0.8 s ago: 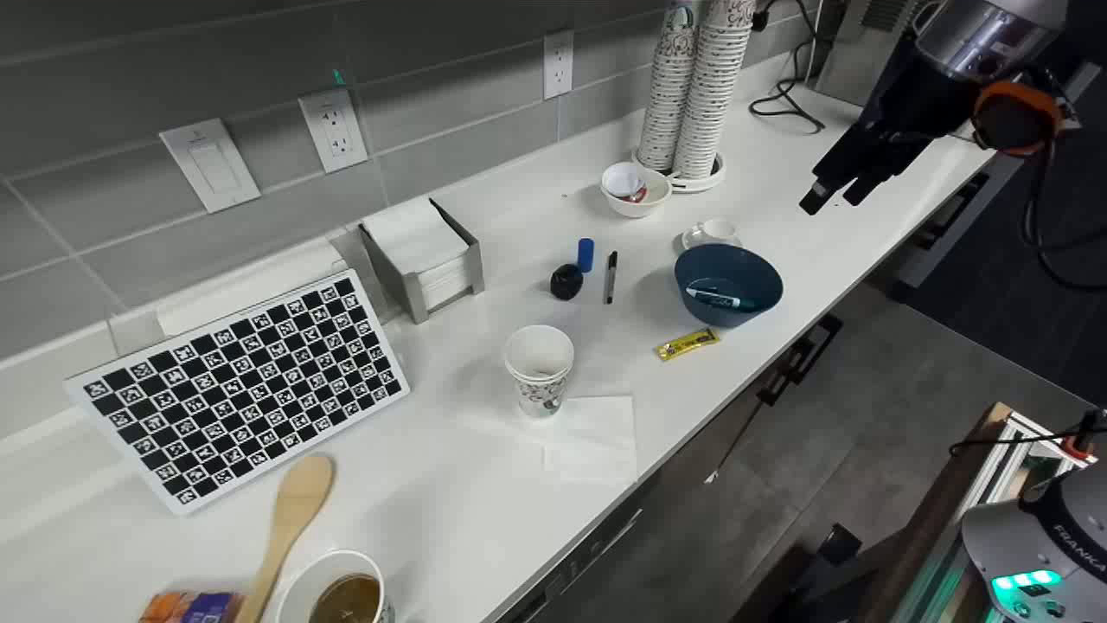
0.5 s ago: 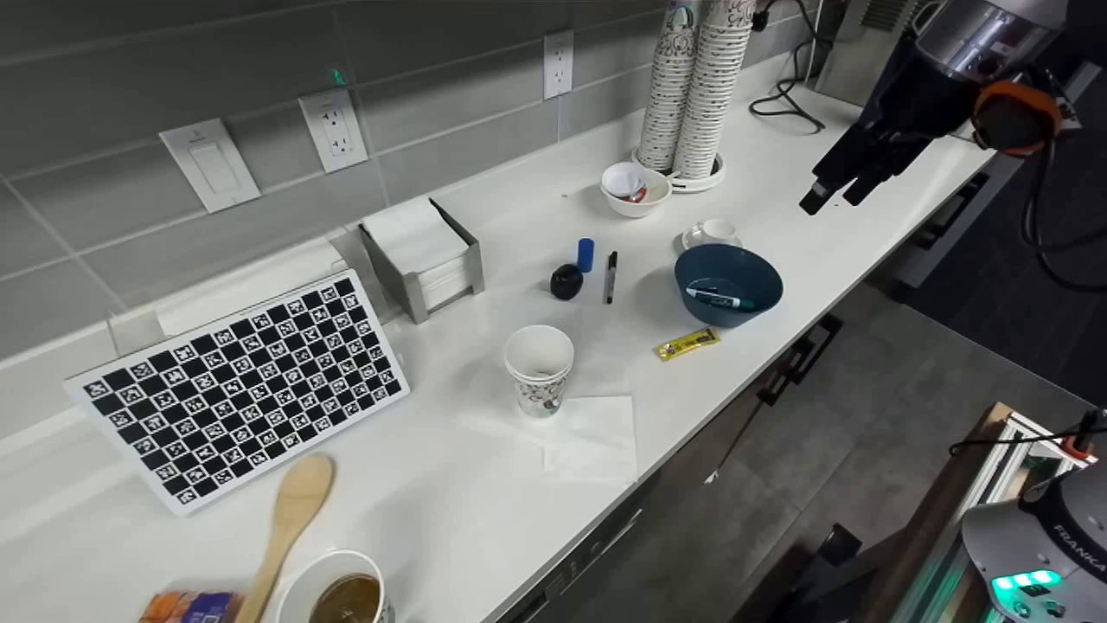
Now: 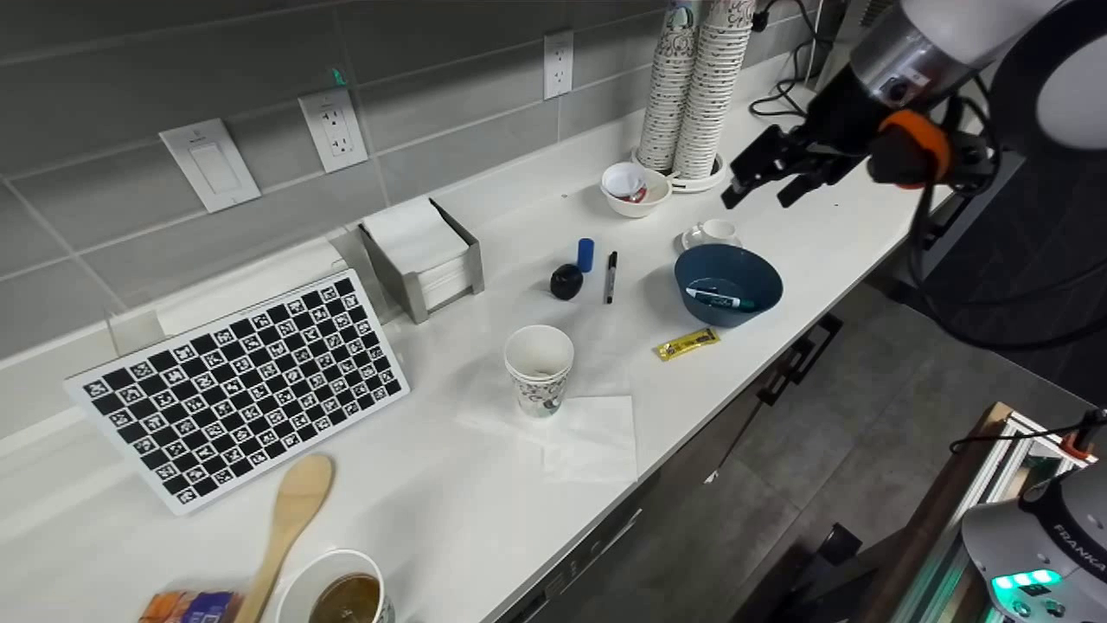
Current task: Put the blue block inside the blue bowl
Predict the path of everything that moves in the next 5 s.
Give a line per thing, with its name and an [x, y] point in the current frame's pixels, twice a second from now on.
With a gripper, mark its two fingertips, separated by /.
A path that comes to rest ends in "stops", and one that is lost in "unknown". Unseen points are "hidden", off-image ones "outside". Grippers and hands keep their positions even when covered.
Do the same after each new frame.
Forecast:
blue cylindrical block: [585, 254] [585, 254] [585, 254] [585, 254] [585, 254] [585, 254] [585, 254] [585, 254] [587, 247] [630, 227] [684, 232]
gripper: [781, 200]/[729, 201] [717, 167]/[659, 172] [716, 165]/[659, 170] [685, 214]/[635, 225] [627, 226]/[584, 242] [607, 231]/[566, 245] [601, 236]/[563, 248] [600, 241]/[572, 250] [590, 247]/[575, 252] [636, 213]/[621, 217] [685, 223]/[669, 225]

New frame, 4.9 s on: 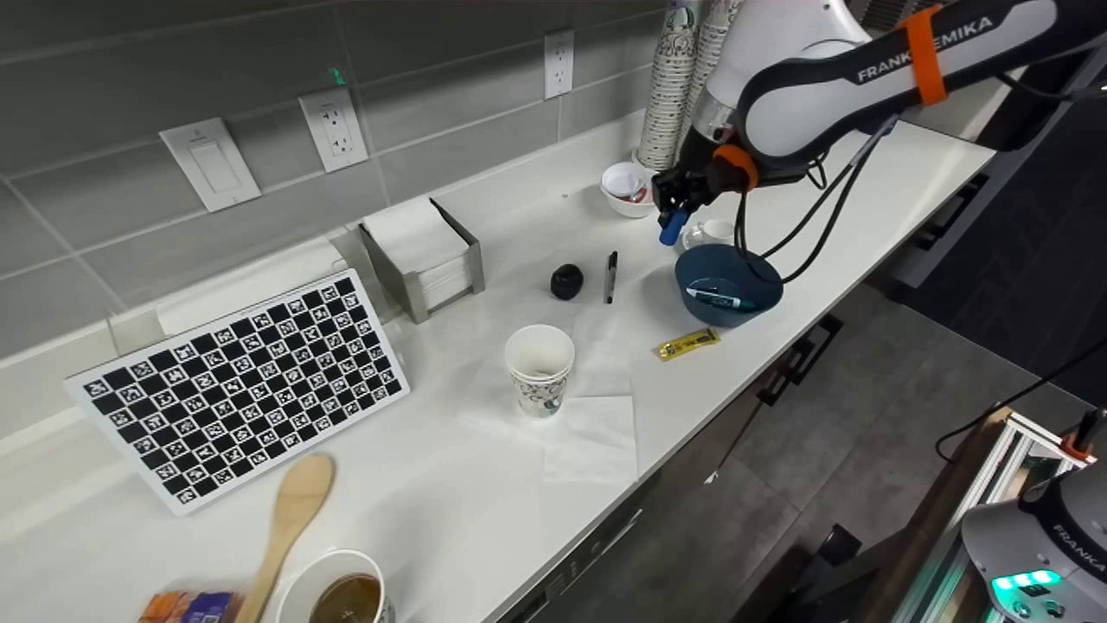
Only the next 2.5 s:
blue cylindrical block: [675, 227] [747, 264] [749, 270] [730, 275] [707, 281] [695, 284]
gripper: [680, 221]/[664, 223] [750, 257]/[733, 257] [763, 282]/[746, 282] [740, 272]/[722, 273] [728, 276]/[710, 277] [728, 271]/[690, 273]

